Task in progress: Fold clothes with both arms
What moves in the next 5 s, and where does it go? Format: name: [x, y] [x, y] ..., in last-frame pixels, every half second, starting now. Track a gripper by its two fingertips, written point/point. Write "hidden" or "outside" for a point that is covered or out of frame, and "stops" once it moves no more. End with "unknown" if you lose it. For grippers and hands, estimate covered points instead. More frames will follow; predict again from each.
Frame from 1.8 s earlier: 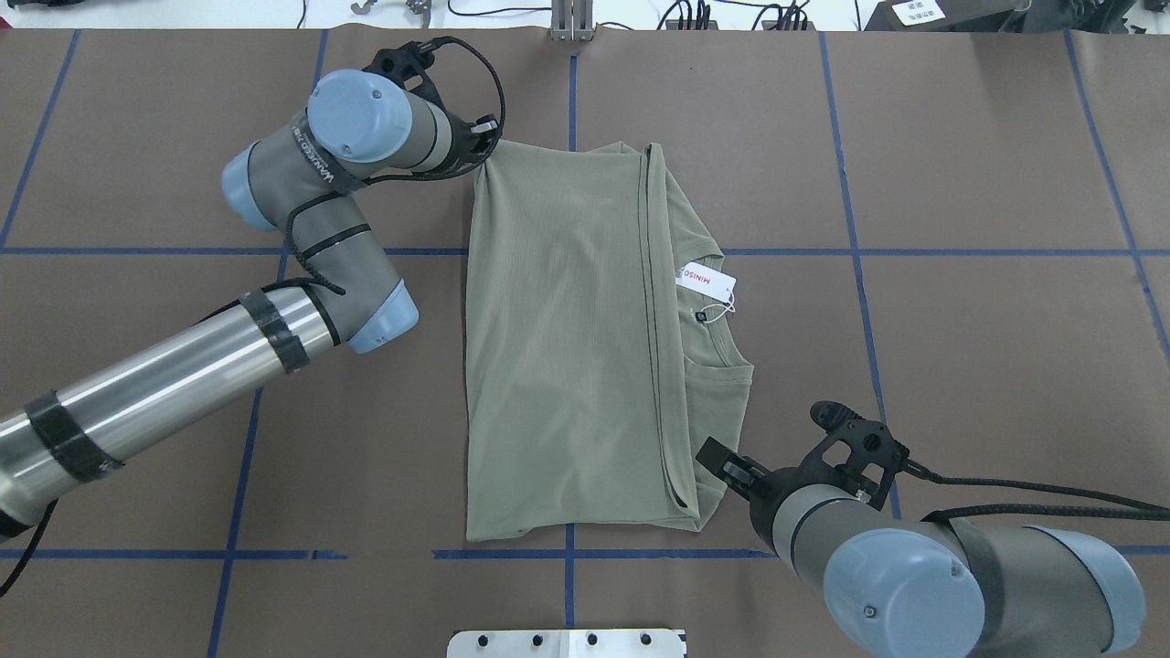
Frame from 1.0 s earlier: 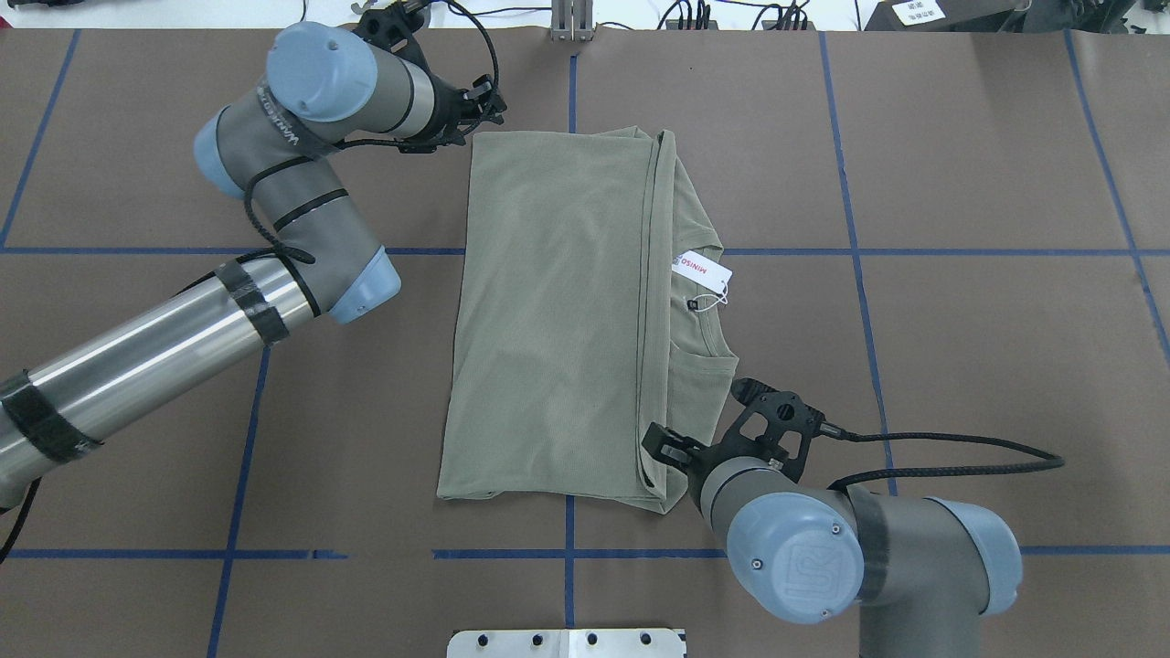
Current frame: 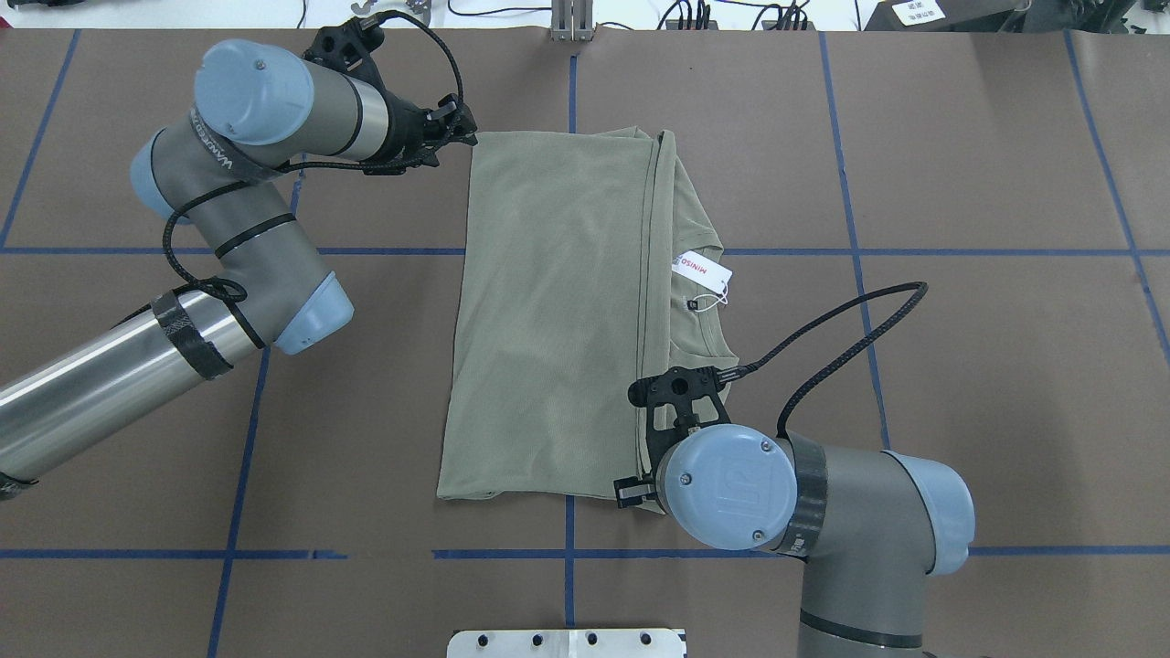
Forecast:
robot's right gripper: [650, 485]/[699, 476] [643, 485]/[687, 468] [638, 487]/[676, 471] [657, 488]/[658, 488] [673, 478]/[674, 478] [712, 484]/[713, 484] [735, 501]/[736, 501] [705, 513]/[754, 499] [669, 481]/[743, 496] [675, 466]/[731, 503] [667, 448]/[718, 487]

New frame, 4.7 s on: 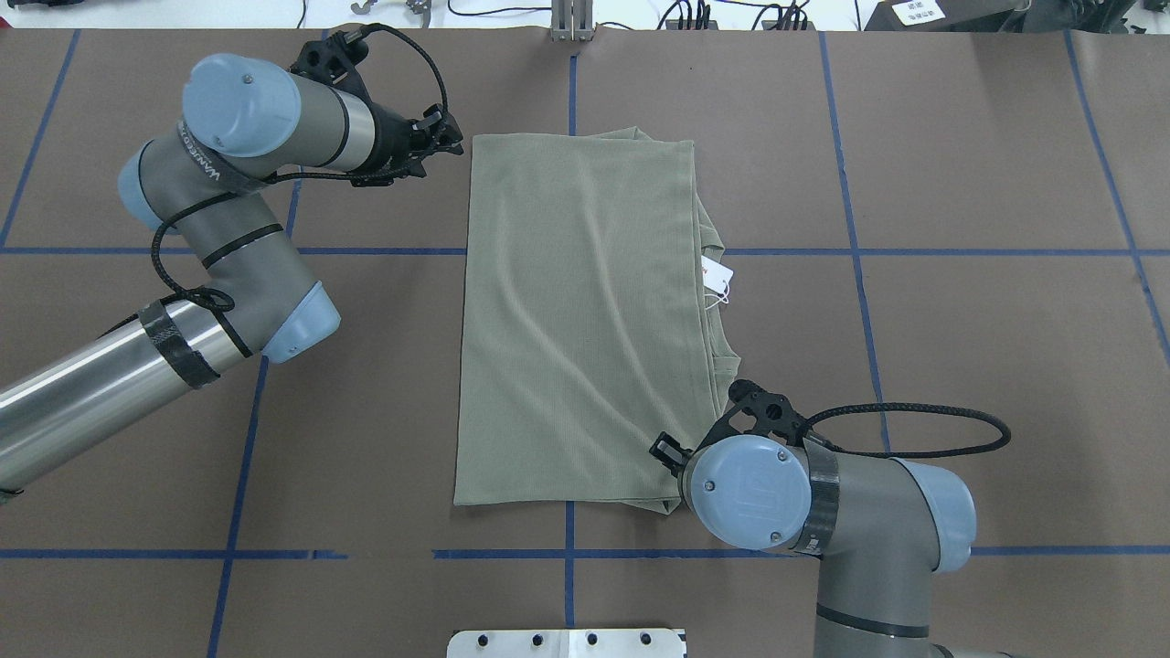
robot's left gripper: [426, 169]/[460, 148] [426, 168]/[460, 148] [427, 167]/[462, 146] [428, 166]/[462, 145] [425, 169]/[460, 148] [418, 238]/[450, 210] [456, 417]/[486, 384] [461, 535]/[493, 502] [461, 539]/[492, 508] [461, 521]/[490, 492] [467, 526]/[494, 500]
robot's right gripper: [674, 461]/[728, 500] [660, 444]/[710, 484] [661, 451]/[706, 487] [675, 470]/[693, 484] [680, 467]/[684, 470] [688, 466]/[692, 470] [688, 477]/[692, 481] stops

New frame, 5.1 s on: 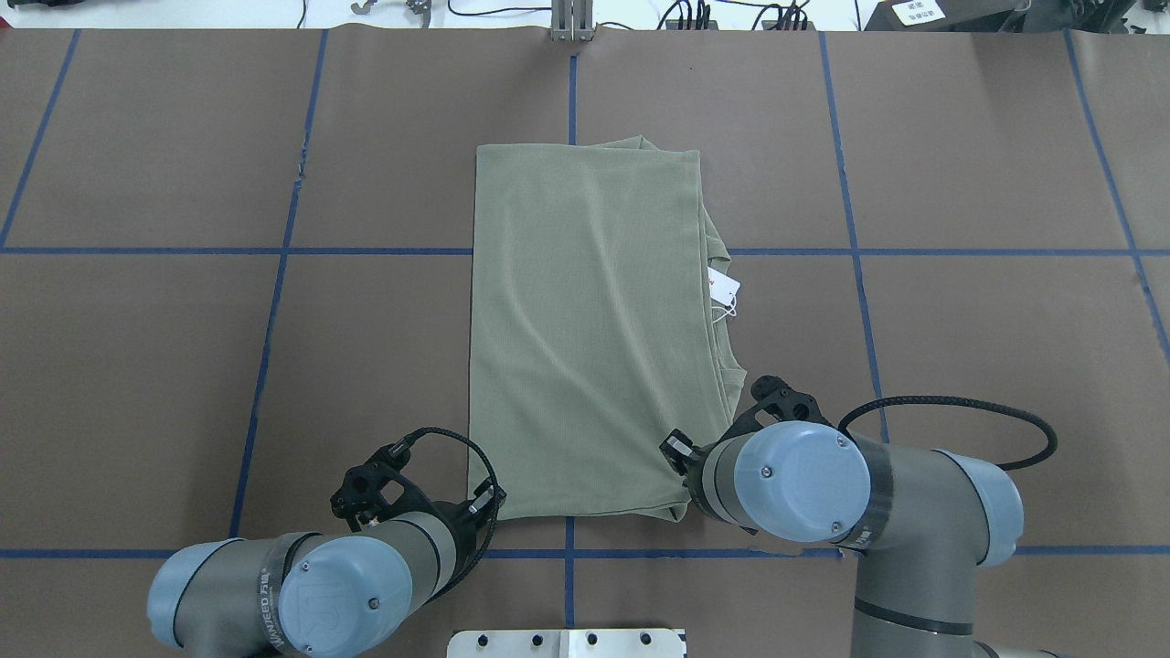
olive green shirt: [594, 333] [594, 334] [593, 371] [590, 385] [586, 356] [587, 341] [589, 329] [590, 321] stops
robot's left gripper: [469, 527]/[494, 503] [480, 508]/[482, 507] [490, 555]/[491, 553] [492, 603]/[494, 601] [485, 430]/[486, 429] [469, 277]/[470, 275] [465, 243]/[467, 242] [439, 204]/[458, 189] [396, 194]/[421, 181] [197, 168]/[227, 171] outside
robot's right gripper: [692, 480]/[695, 484] [691, 480]/[695, 484] [681, 504]/[685, 507] [693, 555]/[697, 559] [678, 429]/[681, 433] [673, 312]/[676, 316] [668, 272]/[671, 275] [678, 213]/[708, 233] [771, 165]/[830, 193] [917, 143]/[984, 153] [1077, 139]/[1151, 133]

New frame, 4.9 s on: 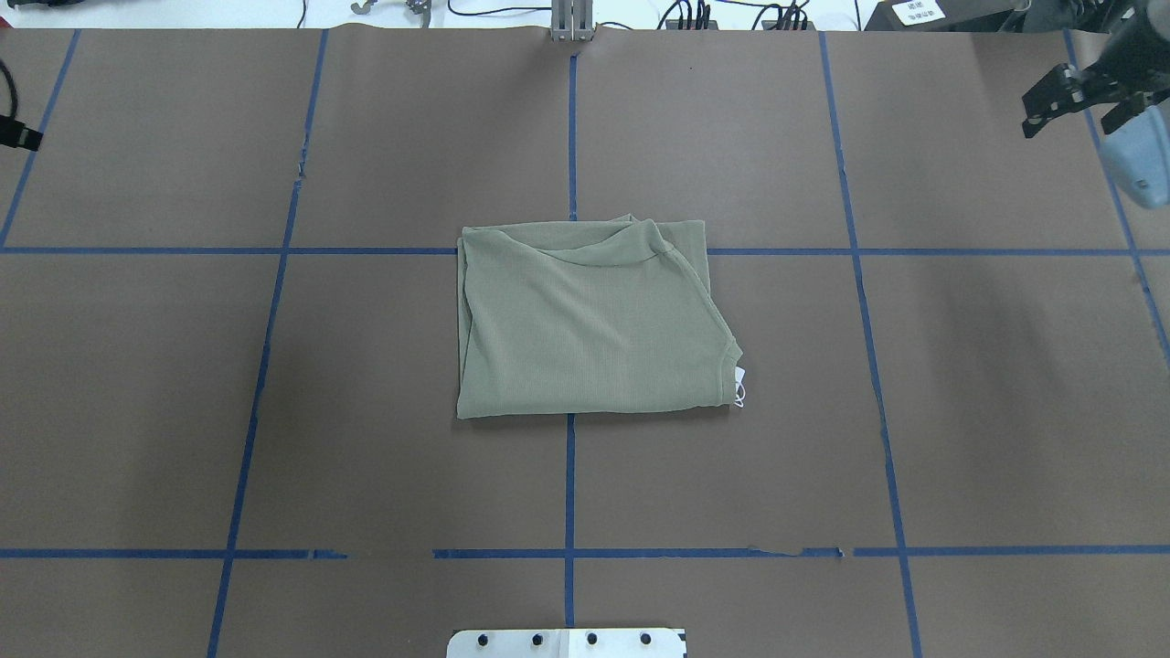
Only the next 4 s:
robot's left gripper: [3, 129]/[37, 142] outside outside outside outside outside outside outside outside
robot's right gripper: [1031, 134]/[1104, 131] [1157, 166]/outside outside outside outside outside outside outside outside

